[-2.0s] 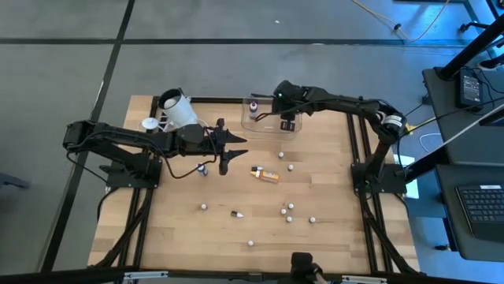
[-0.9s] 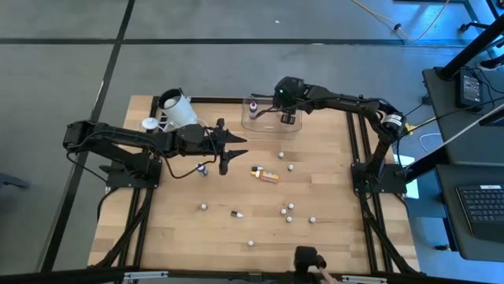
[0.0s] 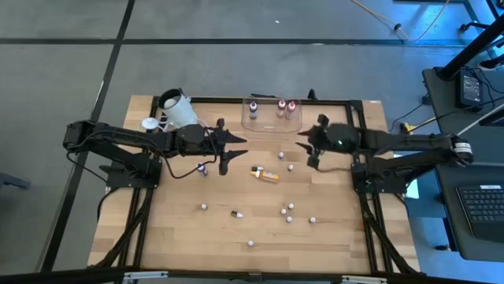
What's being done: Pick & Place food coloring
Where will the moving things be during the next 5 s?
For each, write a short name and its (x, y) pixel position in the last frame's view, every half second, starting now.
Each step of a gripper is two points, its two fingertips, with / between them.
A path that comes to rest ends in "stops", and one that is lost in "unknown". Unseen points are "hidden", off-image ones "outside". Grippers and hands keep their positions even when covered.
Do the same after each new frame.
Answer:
blue food coloring bottle: (202, 170) (202, 170) (202, 170) (202, 170) (202, 170) (202, 170) hidden hidden hidden (238, 165) (250, 145)
robot's left gripper: (247, 142)/(248, 150) (247, 143)/(248, 151) (218, 155)/(221, 161) (209, 152)/(214, 157) (202, 155)/(209, 163) (199, 158)/(206, 166) (197, 163)/(205, 171) (199, 165)/(204, 170) (199, 165)/(202, 169) (216, 167)/(218, 170) (243, 139)/(245, 143)

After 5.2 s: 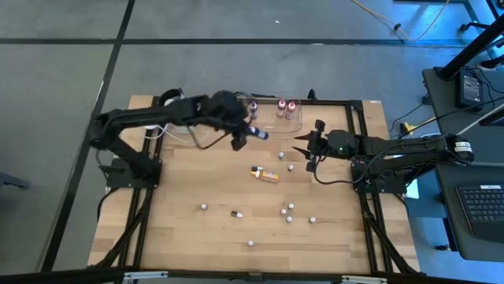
blue food coloring bottle: (257, 133) (263, 111) hidden hidden hidden hidden hidden hidden hidden hidden hidden
robot's left gripper: (250, 126)/(252, 131) (262, 101)/(264, 105) (257, 106)/(259, 110) (256, 106)/(258, 110) (255, 105)/(258, 109) (257, 108)/(260, 112) (257, 107)/(259, 111) (256, 107)/(259, 112) (255, 100)/(259, 105) (258, 99)/(262, 105) (267, 105)/(269, 111)

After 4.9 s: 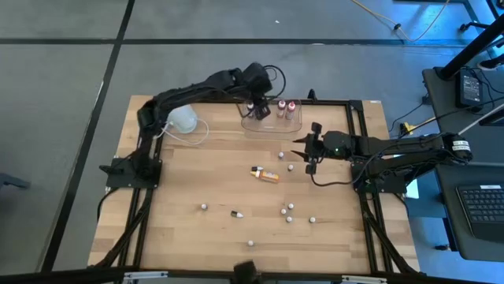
orange food coloring bottle: (266, 176) (266, 176) (266, 176) (266, 176) (266, 176) (266, 176) (267, 173) (271, 167) (272, 163) (272, 157) (268, 156)
robot's left gripper: (264, 99)/(267, 105) (268, 129)/(270, 136) (263, 144)/(264, 151) (263, 143)/(264, 151) (262, 144)/(263, 152) (262, 144)/(263, 152) (261, 146)/(262, 153) (262, 145)/(262, 153) (262, 145)/(262, 153) (265, 148)/(266, 156) (271, 153)/(270, 161)
robot's right gripper: (292, 151)/(293, 142) (286, 161)/(286, 153) (276, 177)/(274, 168) (271, 177)/(271, 162) (269, 181)/(269, 167) (268, 182)/(267, 172) (268, 178)/(268, 172) (268, 167)/(269, 162) (269, 169)/(270, 163) (269, 162)/(270, 155) (264, 161)/(265, 154)

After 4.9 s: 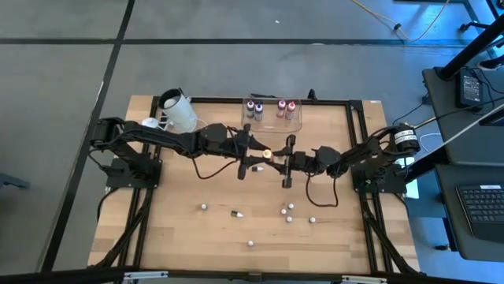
orange food coloring bottle: (268, 156) (268, 157) (267, 154) (269, 135) (271, 110) stops
robot's left gripper: (271, 152)/(270, 160) (271, 154)/(270, 161) (270, 151)/(270, 158) (269, 137)/(270, 143) (275, 101)/(279, 105) (272, 98)/(276, 101) stops
robot's right gripper: (264, 161)/(265, 154) (264, 161)/(264, 154) (262, 164)/(265, 148) (281, 149)/(287, 131) (288, 151)/(293, 134) stops

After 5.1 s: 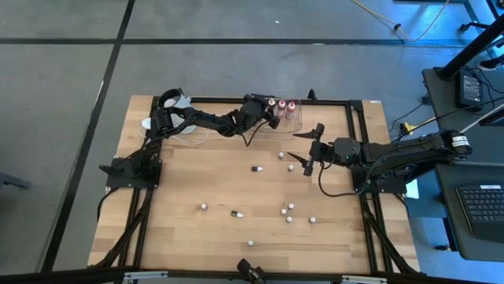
small white-capped dropper bottle: (291, 168) (291, 168) (291, 168) (291, 168) (291, 168) (291, 168) (291, 168) (291, 168) (291, 168) (291, 167) (281, 147)
robot's left gripper: (271, 101)/(275, 104) (271, 101)/(275, 104) (269, 100)/(275, 104) (270, 93)/(276, 98) (276, 123)/(278, 131) (256, 138)/(256, 147) stops
robot's right gripper: (288, 153)/(293, 135) (288, 153)/(293, 135) (288, 153)/(293, 135) (288, 153)/(293, 135) (289, 154)/(294, 137) (288, 155)/(294, 138) (286, 164)/(292, 150) (287, 172)/(292, 158) (289, 169)/(291, 161) (290, 167)/(291, 163) (279, 146)/(280, 144)

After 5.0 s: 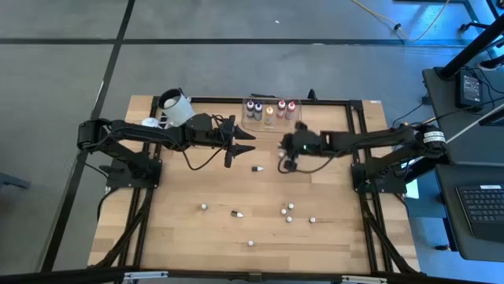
small white-capped dropper bottle: (281, 147) (276, 134) (273, 122) (273, 119) (273, 116) (273, 115) hidden (266, 120) stops
robot's right gripper: (279, 146)/(280, 144) (273, 124)/(274, 121) (270, 122)/(272, 120) (272, 118)/(274, 116) (270, 114)/(272, 112) (273, 113)/(275, 112) (273, 116)/(276, 113) (267, 129)/(268, 124) (275, 159)/(275, 153) (276, 160)/(277, 152) (280, 160)/(283, 148)

